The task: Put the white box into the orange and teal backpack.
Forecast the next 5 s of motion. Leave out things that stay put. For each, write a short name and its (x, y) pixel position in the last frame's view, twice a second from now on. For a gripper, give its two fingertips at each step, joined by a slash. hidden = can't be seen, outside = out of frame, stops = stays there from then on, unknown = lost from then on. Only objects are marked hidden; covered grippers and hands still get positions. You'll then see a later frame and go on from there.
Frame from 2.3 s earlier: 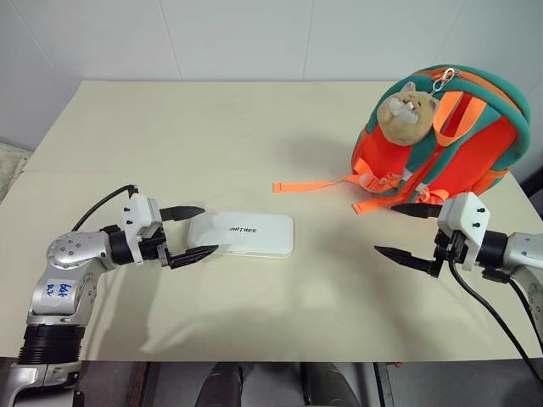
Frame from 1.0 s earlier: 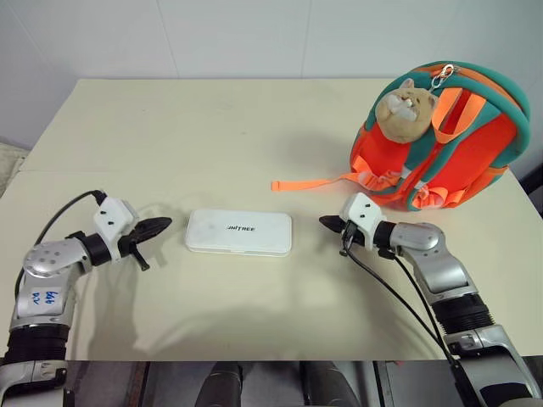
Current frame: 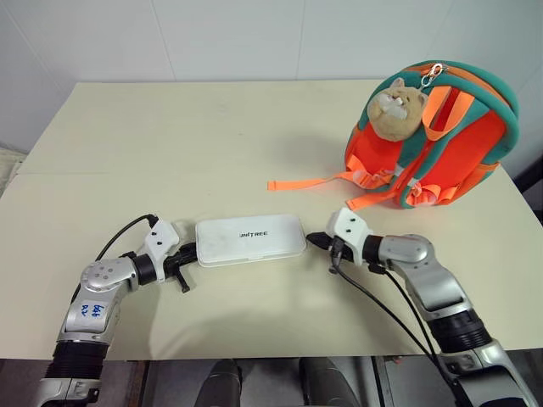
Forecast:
white box: (251, 240) (252, 240) (252, 240) (257, 242) (271, 250) (276, 254) (277, 255) (277, 255) (277, 255) (276, 256) (274, 258)
left gripper: (206, 250)/(204, 247) (204, 252)/(202, 248) (202, 254)/(200, 251) (205, 255)/(203, 252) (217, 261)/(214, 257) (212, 274)/(209, 266) (209, 274)/(201, 260) (220, 260)/(210, 253) (238, 252)/(227, 254) (254, 254)/(242, 256) (258, 257)/(247, 259)
right gripper: (305, 237)/(308, 235) (310, 240)/(313, 237) (307, 240)/(310, 238) (310, 244)/(313, 242) (325, 257)/(327, 254) (341, 271)/(345, 260) (345, 270)/(356, 252) (334, 265)/(350, 249) (320, 264)/(340, 251) (313, 264)/(332, 252) (311, 267)/(330, 255)

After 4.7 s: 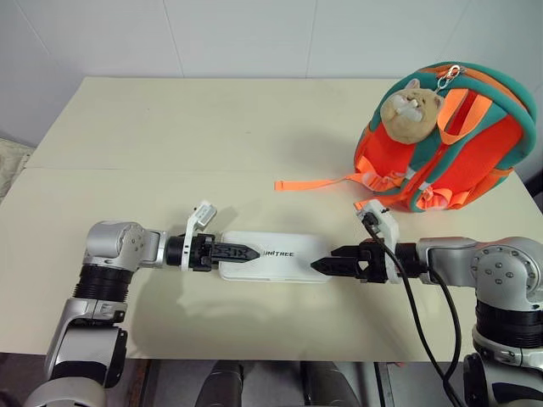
white box: (275, 257) (273, 259) (260, 252) (247, 244) (238, 237) (230, 231) (196, 212) (185, 210) (192, 200) (203, 193) (214, 187)
orange and teal backpack: (440, 137) (440, 137) (441, 136) (442, 135) (445, 133) (425, 131) (396, 142) (344, 186) (350, 207) (350, 204) (350, 202)
plush hamster zipper charm: (405, 114) (405, 114) (406, 114) (408, 113) (411, 108) (377, 98) (333, 97) (300, 172) (312, 210) (315, 213) (317, 216)
left gripper: (260, 255)/(248, 258) (256, 259)/(247, 260) (244, 253)/(236, 255) (232, 247)/(225, 249) (223, 242)/(217, 244) (216, 236)/(211, 238) (186, 219)/(182, 221) (175, 217)/(171, 220) (179, 215)/(175, 216) (187, 215)/(182, 211) (195, 215)/(190, 205)
right gripper: (311, 265)/(330, 253) (311, 269)/(330, 256) (342, 229)/(358, 223) (373, 189)/(386, 190) (396, 148)/(407, 156) (368, 145)/(380, 153) (329, 134)/(344, 147) (337, 215)/(350, 216) (346, 252)/(358, 247) (344, 250)/(355, 245) (341, 248)/(353, 243)

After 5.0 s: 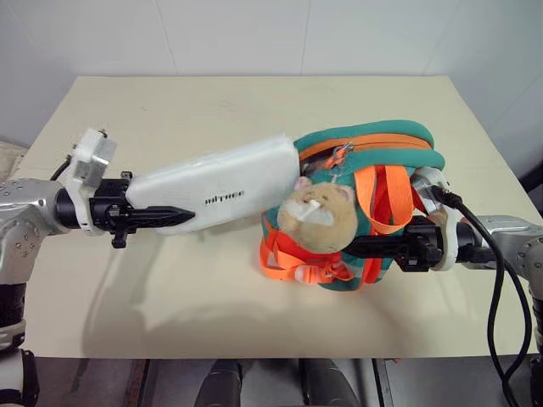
white box: (214, 187) (242, 187) (279, 182) hidden hidden hidden hidden hidden hidden hidden hidden
orange and teal backpack: (350, 202) (350, 200) (347, 201) (347, 201) (347, 201) (347, 199) (343, 199) (342, 201) (336, 201) (325, 194) (314, 200)
plush hamster zipper charm: (317, 216) (312, 207) (307, 206) (302, 204) (301, 202) (299, 198) (296, 198) (301, 198) (277, 182) (224, 138) (212, 224)
left gripper: (195, 215)/(190, 205) (224, 204)/(221, 194) (261, 190)/(260, 179) (270, 185)/(271, 166) (260, 181)/(261, 149) (252, 169)/(256, 122) (282, 209)/(295, 150) (303, 215)/(308, 162) (280, 185)/(277, 152) (227, 136)/(217, 105) (214, 222)/(209, 204)
right gripper: (341, 248)/(353, 243) (333, 245)/(345, 241) (327, 244)/(340, 241) (321, 245)/(334, 241) (318, 244)/(331, 241) (314, 242)/(327, 239) (311, 242)/(324, 239) (309, 241)/(322, 238) (307, 241)/(320, 237) (305, 241)/(318, 237) (300, 244)/(314, 241)

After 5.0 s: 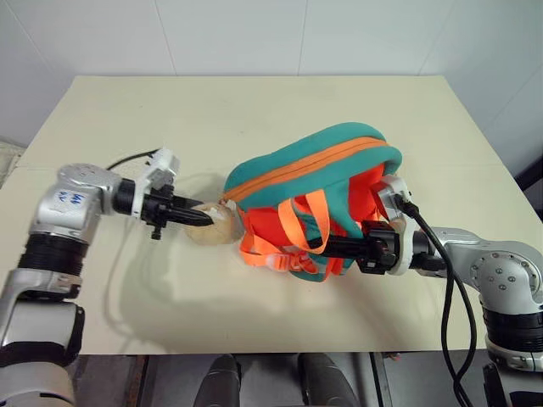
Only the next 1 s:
orange and teal backpack: (314, 200) (327, 195) (333, 192)
plush hamster zipper charm: (212, 224) (234, 203) (227, 192)
left gripper: (214, 222)/(209, 204) (238, 203)/(231, 187) (227, 209)/(217, 166)
right gripper: (300, 244)/(314, 241) (301, 237)/(315, 235) (321, 224)/(347, 188)

